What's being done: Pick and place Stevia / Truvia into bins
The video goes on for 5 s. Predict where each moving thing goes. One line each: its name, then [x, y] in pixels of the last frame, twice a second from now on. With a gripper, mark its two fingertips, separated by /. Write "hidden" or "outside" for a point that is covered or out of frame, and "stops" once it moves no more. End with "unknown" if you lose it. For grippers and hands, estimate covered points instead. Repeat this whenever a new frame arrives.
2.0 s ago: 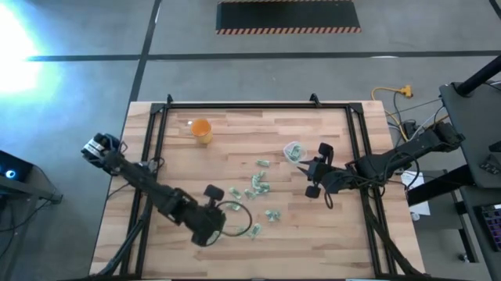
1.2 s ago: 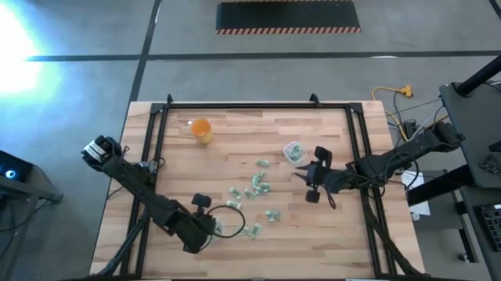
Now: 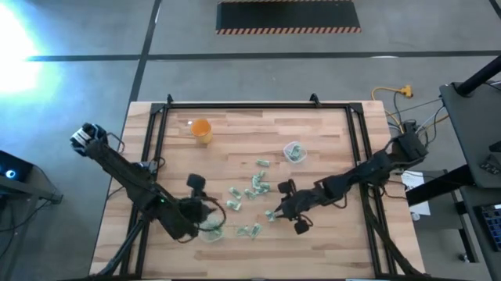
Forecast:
green sweetener packet: [276, 215] [276, 215] [277, 215] [277, 214] [279, 208] [283, 181] [291, 157] [295, 153] stops
robot's left gripper: [217, 200]/[217, 207] [215, 196]/[215, 204] [216, 197]/[215, 204] [216, 197]/[215, 204] [216, 197]/[215, 204] [216, 197]/[215, 204] [216, 196]/[216, 203] [217, 195]/[216, 203] [218, 192]/[218, 200] [232, 187]/[231, 193] [236, 182]/[234, 188]
robot's right gripper: [276, 216]/[275, 213] [277, 217]/[275, 212] [278, 217]/[277, 213] [279, 214]/[279, 212] [279, 209]/[279, 208] [283, 176]/[283, 176] [292, 151]/[292, 151] [294, 151]/[294, 151] [292, 154]/[295, 149] [289, 167]/[290, 162] [287, 180]/[287, 176]

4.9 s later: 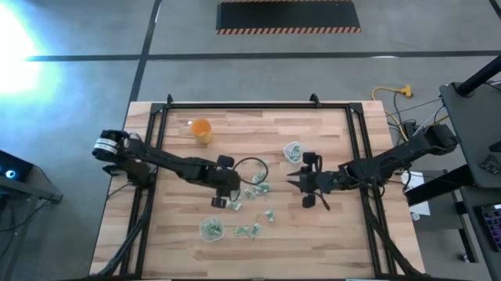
green sweetener packet: [235, 193] [235, 193] [235, 193] [235, 191] hidden hidden [212, 229] stops
robot's left gripper: [234, 181]/[233, 187] [235, 183]/[234, 189] [233, 191]/[233, 191] [236, 185]/[236, 185] [226, 195]/[226, 195] [214, 218]/[214, 218] [210, 228]/[210, 228] [212, 226]/[212, 226] [215, 223]/[212, 230] [217, 196]/[216, 203] [216, 196]/[215, 202]
robot's right gripper: [287, 180]/[287, 176] [287, 182]/[287, 178] [287, 181]/[287, 178] [287, 181]/[287, 178] [288, 181]/[288, 178] [288, 183]/[288, 179] [288, 183]/[288, 179] [287, 185]/[287, 182] [283, 205]/[282, 201] [275, 219]/[273, 215] [274, 221]/[271, 214]

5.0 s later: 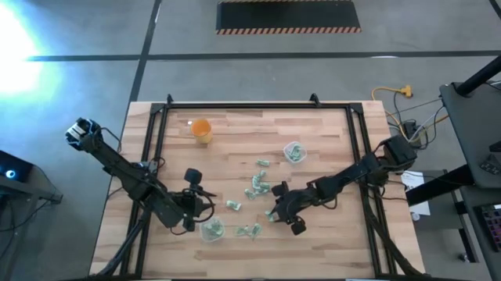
green sweetener packet: [270, 215] [269, 215] [271, 211] [279, 190] [293, 155] [295, 151] stops
robot's left gripper: [216, 196]/[215, 202] [217, 196]/[216, 203] [217, 196]/[216, 203] [217, 196]/[216, 202] [219, 197]/[218, 204] [219, 196]/[218, 203] [219, 196]/[218, 203] [221, 190]/[221, 196] [233, 192]/[231, 198] [238, 198]/[237, 204] [237, 202]/[236, 208]
robot's right gripper: [274, 221]/[271, 214] [273, 221]/[270, 216] [272, 218]/[272, 218] [280, 190]/[280, 190] [293, 155]/[293, 155] [293, 153]/[293, 153] [293, 154]/[294, 152] [290, 158]/[292, 152] [289, 170]/[290, 165] stops

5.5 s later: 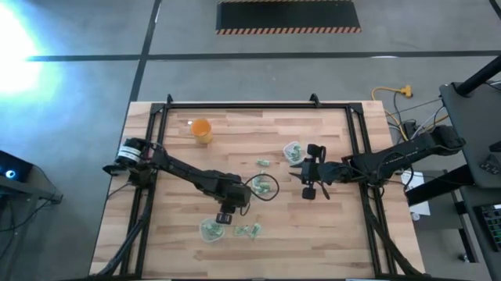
robot's left gripper: [235, 202]/[234, 207] [234, 201]/[234, 202] [235, 205]/[235, 206] [220, 224]/[220, 224] [212, 227]/[212, 227] [212, 226]/[211, 229] [218, 210]/[216, 216] [215, 184]/[216, 190] stops
robot's right gripper: [290, 172]/[290, 168] [290, 172]/[291, 168] [291, 173]/[291, 169] [291, 175]/[291, 171] [291, 175]/[291, 171] [289, 181]/[289, 177] [282, 204]/[281, 201] [268, 207]/[267, 203] [265, 201]/[264, 198] [265, 193]/[264, 190] [266, 192]/[265, 189]

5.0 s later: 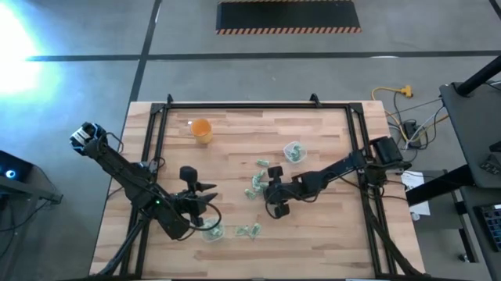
green sweetener packet: [261, 190] [267, 183] [272, 177] [279, 168] [293, 154] stops
robot's left gripper: [216, 185]/[217, 192] [216, 185]/[217, 192] [216, 185]/[217, 192] [216, 185]/[217, 192] [216, 185]/[217, 192] [216, 185]/[217, 192] [221, 192]/[221, 198] [233, 184]/[232, 190] [246, 184]/[245, 189] stops
robot's right gripper: [266, 192]/[265, 189] [266, 191]/[266, 190] [265, 189]/[265, 189] [288, 166]/[288, 166] [298, 153]/[298, 153] [300, 154]/[300, 152] [296, 156]/[298, 151] [292, 174]/[292, 169] [290, 179]/[290, 175] stops

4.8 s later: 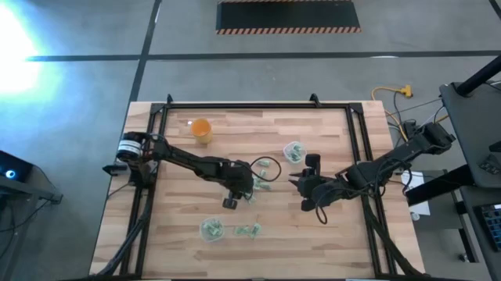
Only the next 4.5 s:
green sweetener packet: [250, 197] [247, 197] [247, 196] [248, 196] [248, 195] [239, 199] [227, 208] [218, 217] [213, 224] [214, 228]
robot's left gripper: [247, 188]/[246, 194] [247, 186]/[246, 191] [246, 189]/[245, 194] [247, 190]/[246, 195] [246, 192]/[246, 193] [241, 191]/[240, 191] [226, 202]/[226, 202] [215, 215]/[215, 215] [213, 220]/[213, 220] [212, 226]/[212, 226]

